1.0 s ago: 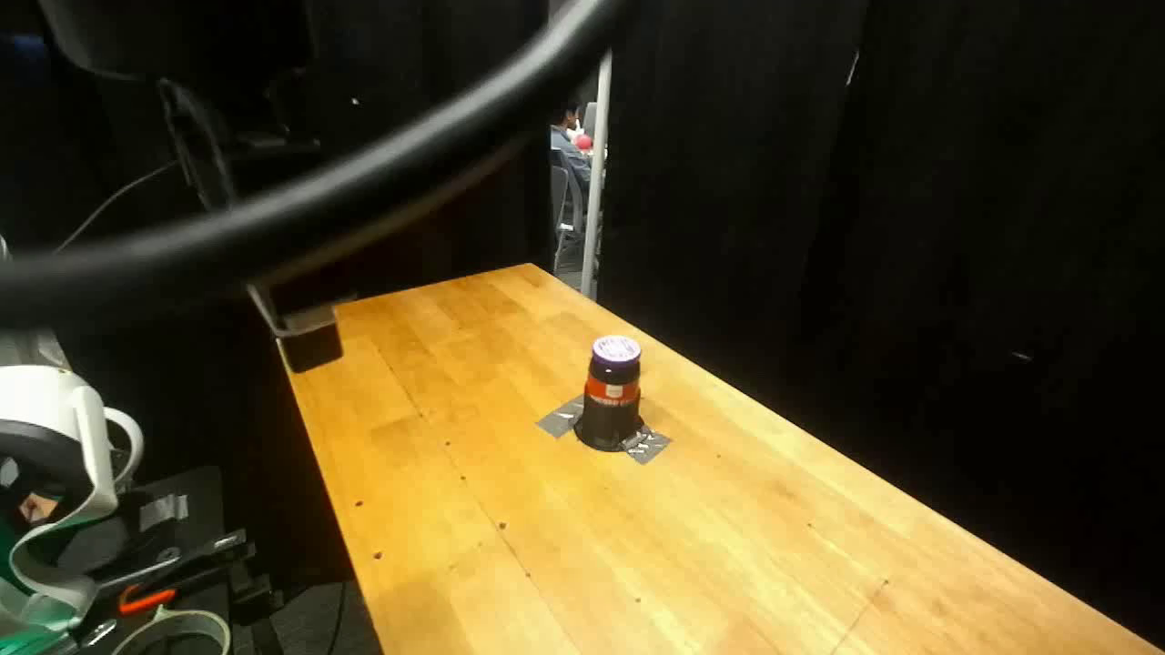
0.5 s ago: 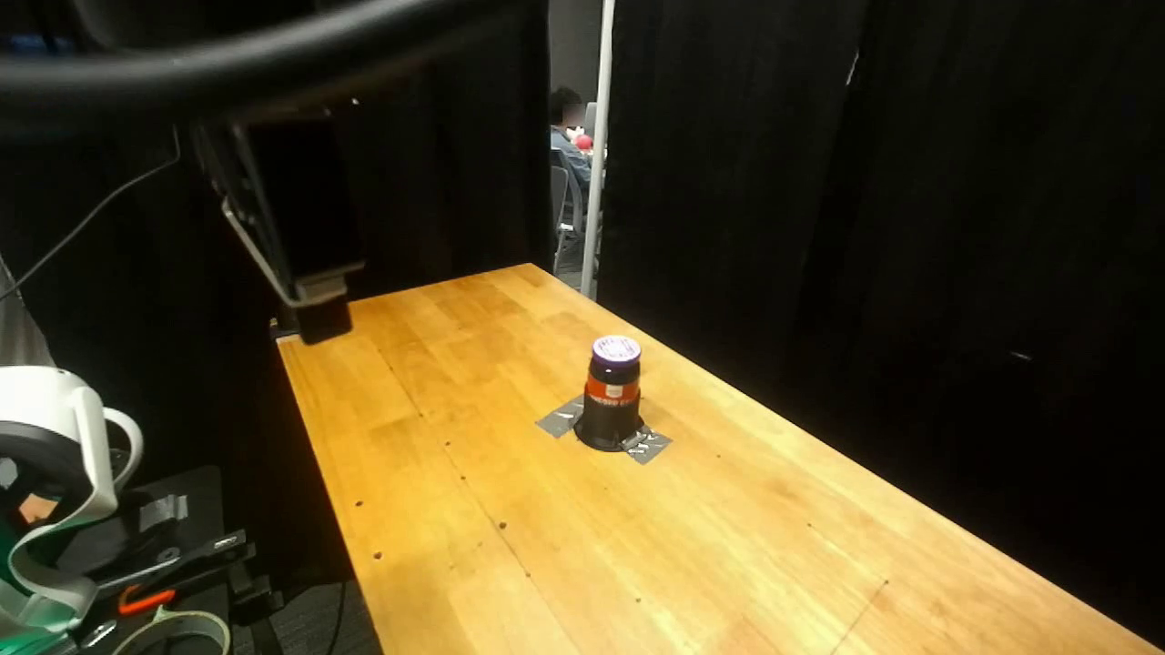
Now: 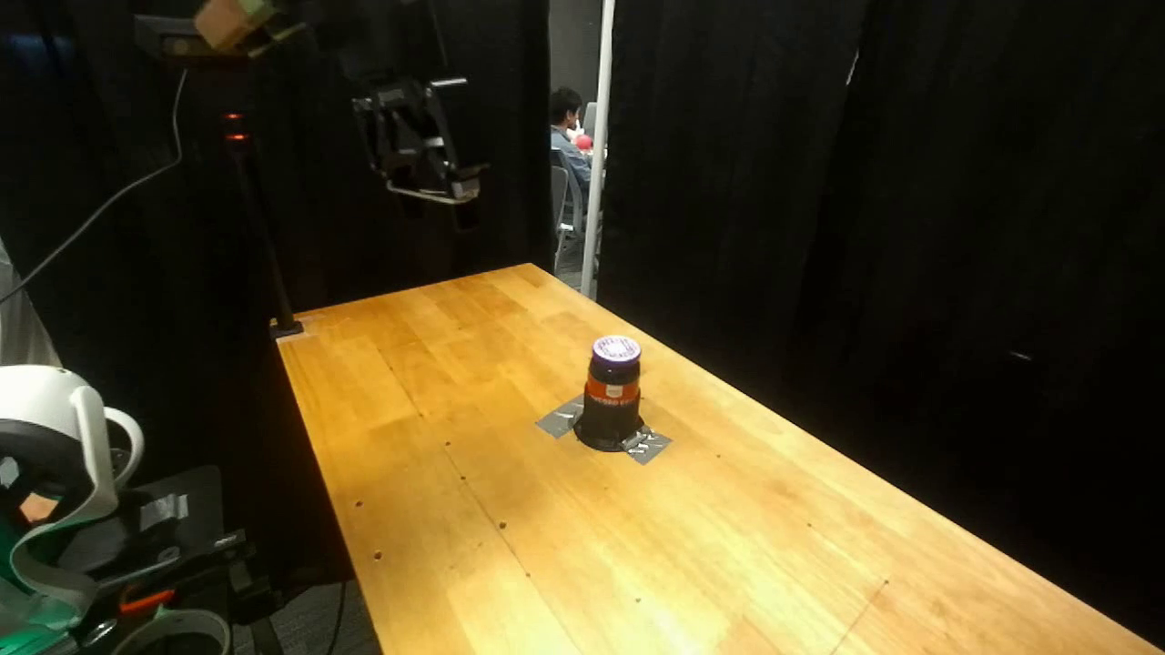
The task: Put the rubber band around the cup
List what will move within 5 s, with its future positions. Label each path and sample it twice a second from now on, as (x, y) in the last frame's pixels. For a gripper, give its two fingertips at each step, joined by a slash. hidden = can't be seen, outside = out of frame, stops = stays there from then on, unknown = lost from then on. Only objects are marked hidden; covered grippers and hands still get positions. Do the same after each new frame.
thin beige rubber band: (424, 191) (543, 228) (608, 284) (620, 317) (635, 343) (631, 359) (620, 369) (610, 377) stops
gripper: (470, 227)/(418, 219) (584, 246)/(538, 245) (639, 302)/(594, 292) (645, 341)/(603, 323) (659, 368)/(618, 346) (660, 378)/(620, 354) (631, 397)/(591, 370) (619, 404)/(581, 373) (609, 420)/(573, 387) (596, 410)/(581, 397) (587, 401)/(587, 401)

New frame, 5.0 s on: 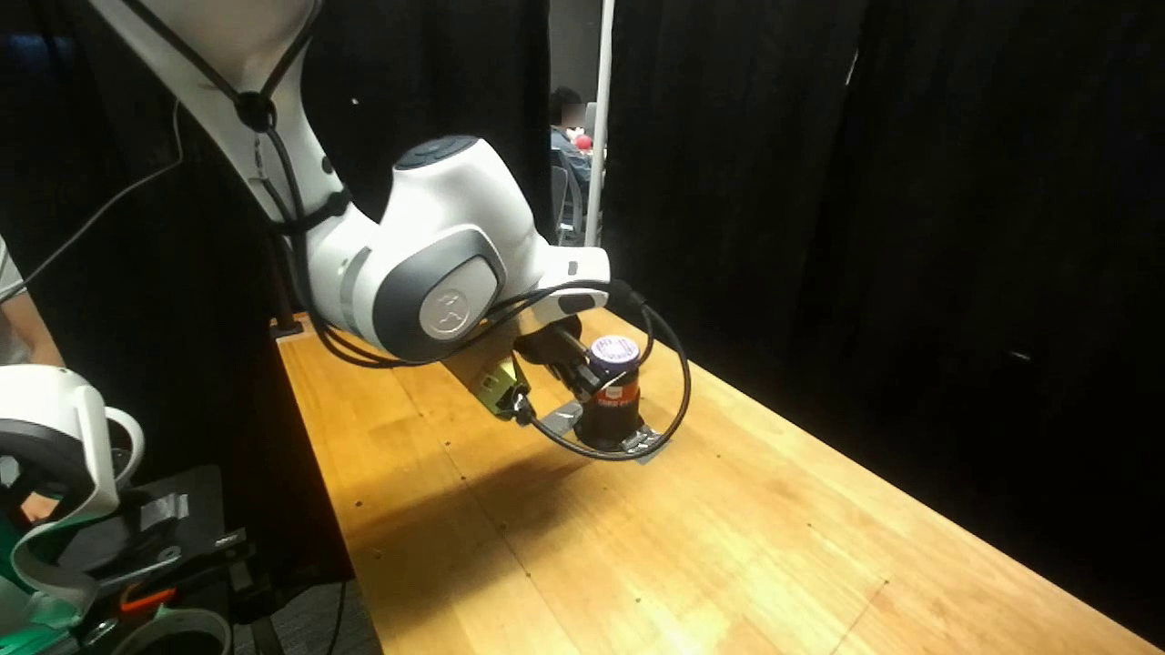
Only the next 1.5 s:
thin beige rubber band: (603, 380) (599, 372) (566, 357) (559, 348)
gripper: (587, 401)/(587, 401) (579, 377)/(579, 377) (572, 356)/(572, 356) (571, 344)/(570, 343)

